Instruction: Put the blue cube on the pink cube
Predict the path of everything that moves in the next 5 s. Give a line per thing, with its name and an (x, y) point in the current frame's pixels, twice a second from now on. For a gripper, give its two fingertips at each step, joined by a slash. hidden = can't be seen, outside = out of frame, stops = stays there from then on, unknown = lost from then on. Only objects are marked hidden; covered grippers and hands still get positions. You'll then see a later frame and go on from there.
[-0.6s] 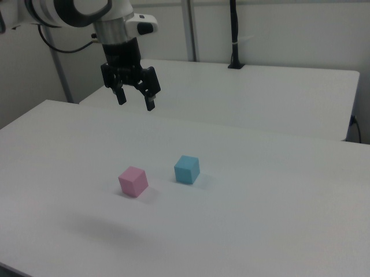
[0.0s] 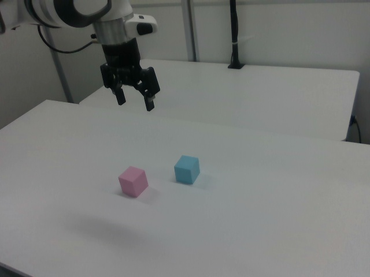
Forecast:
blue cube: (187, 170) (187, 170) (187, 170) (187, 170) (187, 170) (184, 165) (179, 156) (173, 146) (155, 147) (130, 154) (125, 159)
gripper: (150, 110)/(124, 104) (150, 110)/(124, 105) (159, 119)/(129, 115) (190, 141)/(162, 140) (201, 161)/(177, 160) (194, 164)/(173, 160) (196, 168)/(181, 166) (188, 147)/(177, 145) (138, 137)/(126, 134) (126, 153)/(114, 150) (130, 154)/(118, 151)

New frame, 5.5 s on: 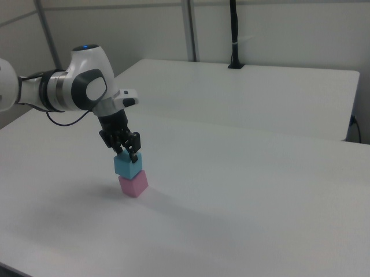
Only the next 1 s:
gripper: (135, 161)/(123, 159) (141, 160)/(122, 157) (133, 144)/(114, 140)

